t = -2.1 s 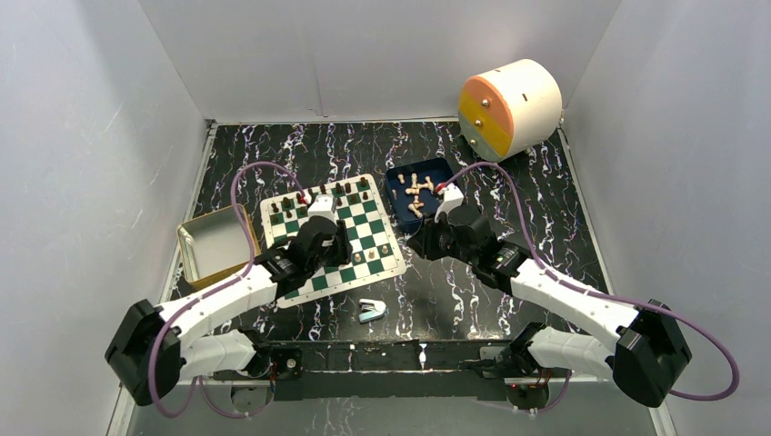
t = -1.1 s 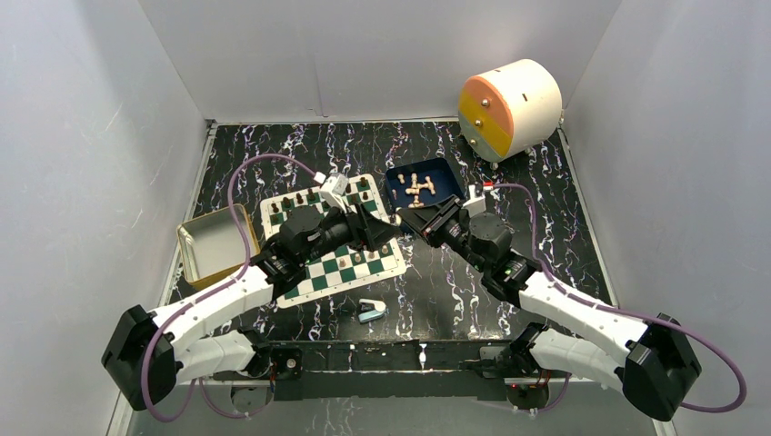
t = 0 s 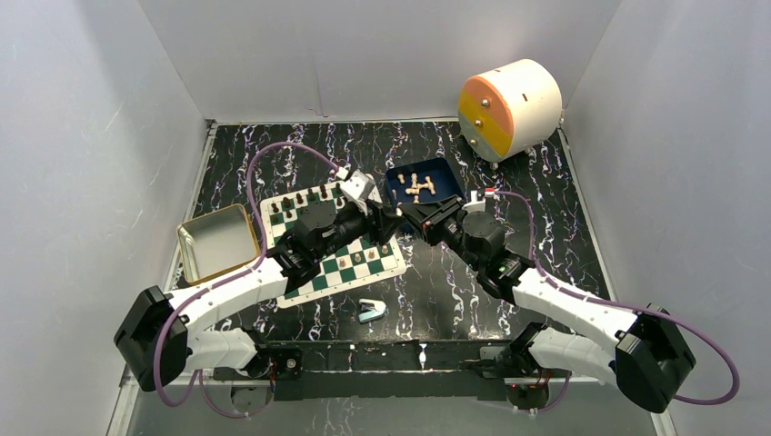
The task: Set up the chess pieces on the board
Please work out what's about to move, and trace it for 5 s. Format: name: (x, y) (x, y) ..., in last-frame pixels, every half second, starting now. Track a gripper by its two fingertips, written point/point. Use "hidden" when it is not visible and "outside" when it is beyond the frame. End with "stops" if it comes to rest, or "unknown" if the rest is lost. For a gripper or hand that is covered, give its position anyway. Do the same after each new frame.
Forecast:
light wooden chess piece: (398, 212) (397, 210) (393, 214) (382, 231) (372, 249) hidden hidden (298, 284) (300, 285) stops
robot's left gripper: (392, 207)/(404, 216) (396, 207)/(403, 213) (391, 208)/(394, 210) (383, 213)/(386, 214) (372, 246)/(374, 247) (313, 253)/(315, 254) (294, 277)/(297, 277) (299, 285)/(302, 285) stops
robot's right gripper: (401, 205)/(402, 209) (401, 205)/(402, 209) (400, 206)/(401, 212) (405, 218)/(415, 223) (395, 254)/(405, 232) (402, 255)/(419, 222) (405, 251)/(426, 221) stops

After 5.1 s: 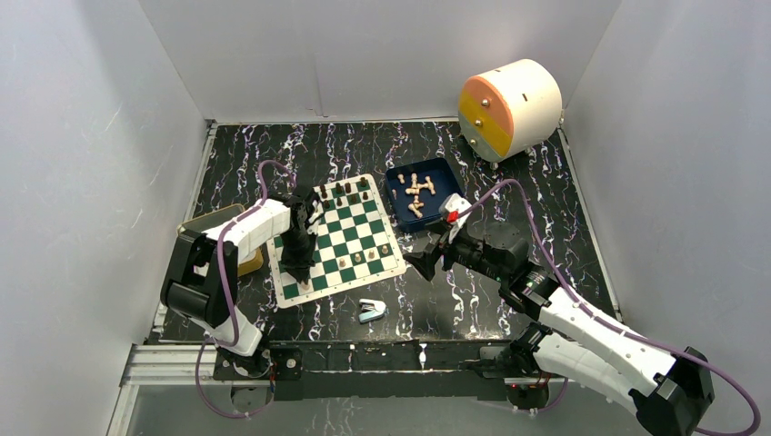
robot's left gripper: (303, 282)/(305, 282) (300, 283)/(308, 284) (299, 243)/(326, 244) (296, 229)/(329, 234) (282, 232)/(316, 237) stops
robot's right gripper: (403, 254)/(424, 226) (403, 254)/(424, 226) (401, 238)/(427, 220) (408, 204)/(435, 193) (414, 191)/(424, 182) (405, 181)/(407, 170) (405, 199)/(403, 186) (396, 201)/(392, 189) stops

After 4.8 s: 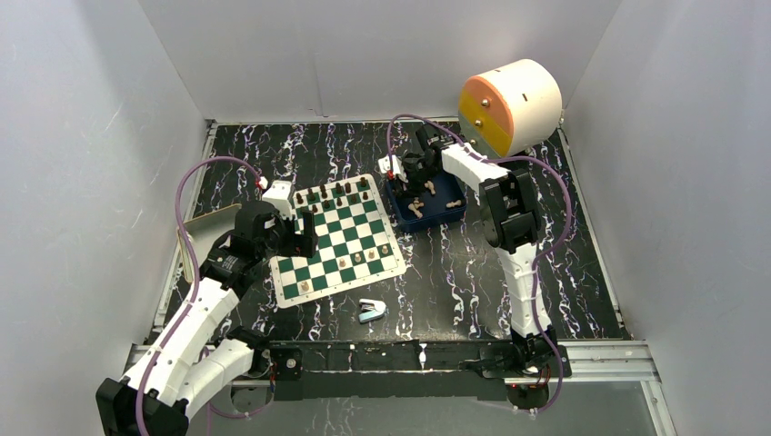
light wooden chess piece: hidden hidden hidden hidden (411, 190) hidden hidden hidden hidden (405, 183) (400, 176)
robot's right gripper: (396, 199)/(393, 191) (395, 199)/(392, 190) (395, 196)/(394, 193) (404, 194)/(403, 190) (400, 192)/(398, 182) (396, 195)/(394, 183) (394, 199)/(391, 188) (393, 196)/(391, 191) (397, 192)/(397, 188) (405, 184)/(405, 180) (402, 170)/(403, 166)

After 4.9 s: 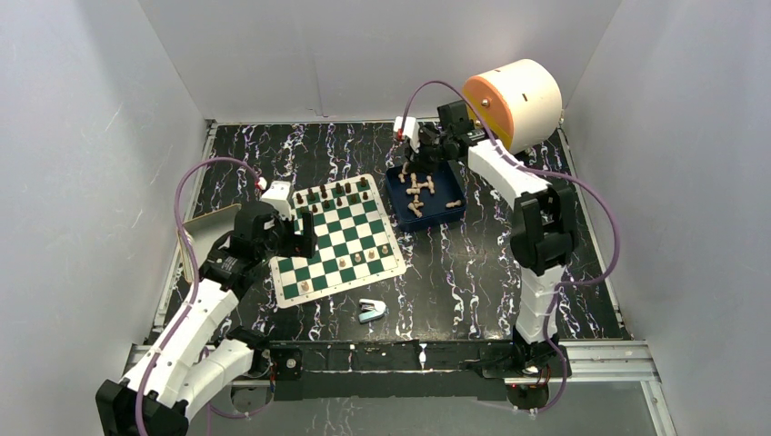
light wooden chess piece: (404, 171) (375, 208) (363, 247) hidden hidden hidden hidden hidden (360, 270) stops
robot's left gripper: (281, 233)/(316, 237) (268, 233)/(305, 235) (254, 232)/(293, 232) (248, 234)/(288, 232) (246, 234)/(286, 231) (246, 234)/(286, 231) (246, 234)/(286, 231) (257, 232)/(296, 231) (284, 233)/(318, 238) stops
robot's right gripper: (404, 170)/(405, 166) (373, 209)/(374, 205) (370, 264)/(372, 260) (358, 268)/(359, 264) (360, 269)/(362, 265) (358, 271)/(361, 263) (356, 272)/(361, 259) (349, 223)/(360, 213) (406, 178)/(414, 174) (432, 183)/(438, 181) (430, 182)/(438, 180)

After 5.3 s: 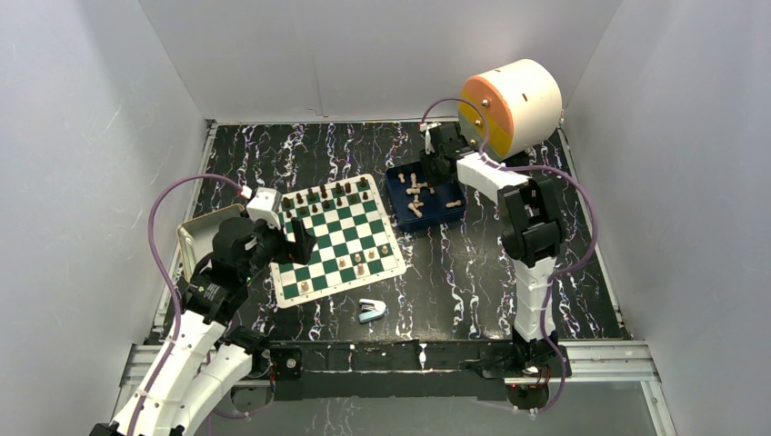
light wooden chess piece: (430, 184) hidden hidden (422, 184) (397, 213) (380, 226) (373, 229) (371, 229) (370, 230) hidden hidden
robot's left gripper: (283, 231)/(316, 236) (283, 231)/(314, 236) (284, 232)/(314, 236) (309, 227)/(332, 228) (340, 216)/(356, 213) (354, 218)/(367, 213) (362, 224)/(373, 219) (363, 231)/(371, 227) (365, 232)/(368, 231) (346, 234)/(350, 233) (293, 263)/(298, 262)
robot's right gripper: (429, 183)/(437, 181) (432, 188)/(436, 186) (434, 175)/(438, 173) (427, 192)/(432, 190) (400, 218)/(403, 214) (380, 233)/(382, 228) (373, 236)/(375, 231) (371, 237)/(373, 232) (370, 236)/(372, 231) (375, 241)/(378, 236) (380, 241)/(383, 236)

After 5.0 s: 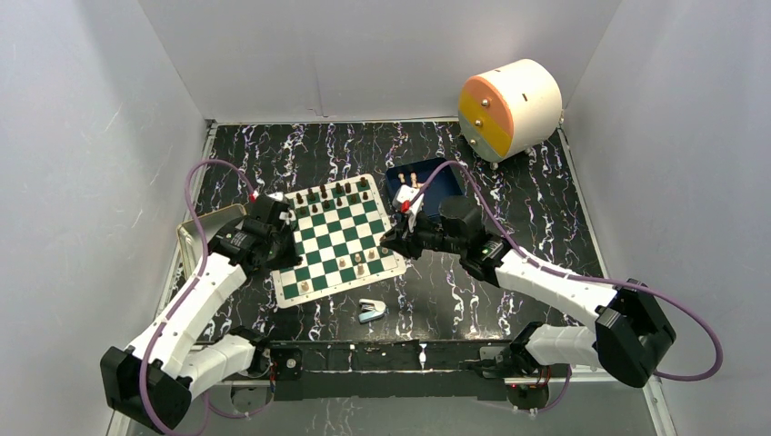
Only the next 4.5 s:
robot's left gripper: (295, 261)/(299, 260) (284, 276)/(288, 274) (284, 281)/(289, 279) (284, 285)/(288, 283) (285, 289)/(289, 286) (286, 288)/(290, 285) (287, 289)/(290, 286) stops

